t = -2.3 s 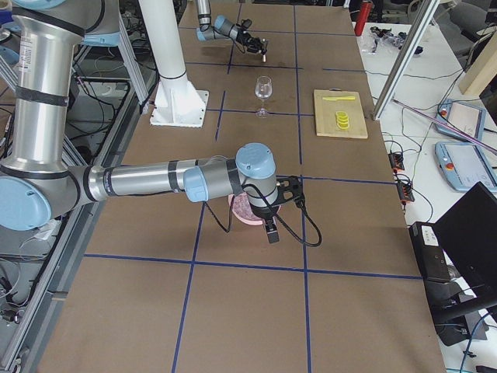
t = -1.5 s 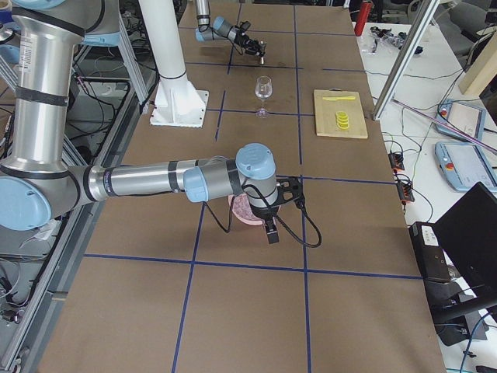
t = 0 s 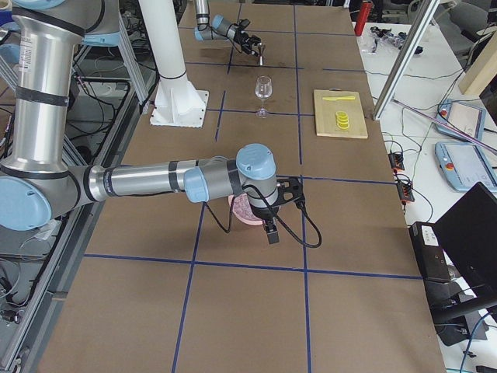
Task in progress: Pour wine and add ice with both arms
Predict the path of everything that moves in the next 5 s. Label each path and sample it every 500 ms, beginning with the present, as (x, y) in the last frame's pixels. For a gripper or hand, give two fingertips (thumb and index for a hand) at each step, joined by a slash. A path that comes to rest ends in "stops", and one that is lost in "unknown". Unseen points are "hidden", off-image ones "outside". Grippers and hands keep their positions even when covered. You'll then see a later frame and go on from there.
robot's left gripper: (264, 50)/(257, 58) (266, 41)/(260, 47) (278, 27)/(272, 35) (303, 7)/(296, 18) outside/(305, 1) outside/(295, 1) outside/(270, 4) outside/(261, 2) outside stops
robot's right gripper: (266, 215)/(273, 240) (266, 215)/(273, 240) (266, 215)/(273, 240) (266, 215)/(273, 241) (265, 219)/(271, 245) (264, 223)/(271, 249) (263, 221)/(268, 247) (262, 203)/(269, 227) (259, 185)/(264, 206) (255, 188)/(255, 206) (253, 199)/(252, 211)

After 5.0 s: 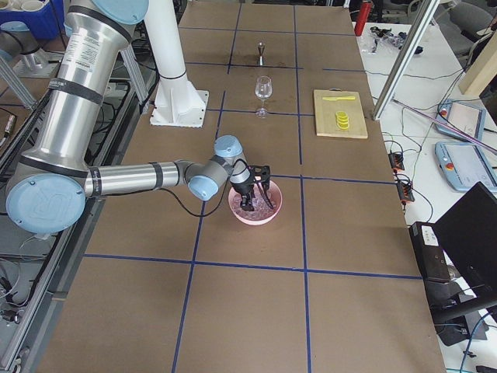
clear ice cube: (248, 208) (249, 201) (250, 195) (257, 155) (265, 108) (261, 86) (260, 78) (260, 78) (261, 79) (262, 81) (263, 86)
hand on the right: outside outside outside outside outside (30, 249)/(30, 259) (41, 238)/(41, 247) (63, 218)/(61, 226) (83, 199)/(79, 207) (85, 195)/(82, 202) (87, 196)/(83, 203)
robot's right gripper: (253, 200)/(252, 211) (252, 202)/(252, 209) (255, 188)/(254, 194) (262, 147)/(263, 152) (265, 102)/(266, 107) (258, 82)/(259, 86) (261, 74)/(261, 77) (263, 76)/(263, 79) (261, 73)/(261, 81) (262, 73)/(263, 84) (285, 95)/(291, 107)

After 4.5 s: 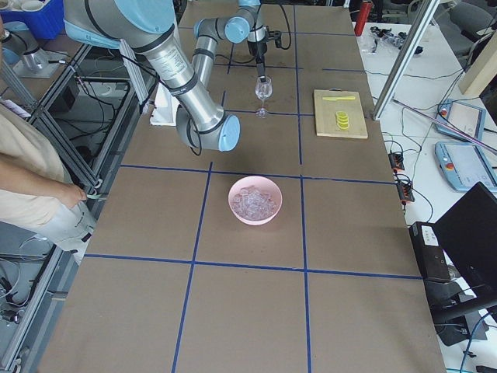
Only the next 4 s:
clear ice cube: (262, 81) (263, 86) (263, 91) stops
robot's right gripper: (262, 73)/(263, 84) (285, 95)/(291, 107) (307, 139)/(319, 155) (299, 188)/(309, 210) (268, 226)/(274, 252) (258, 238)/(263, 265) (259, 240)/(262, 267) (263, 238)/(265, 265) (264, 237)/(266, 264)

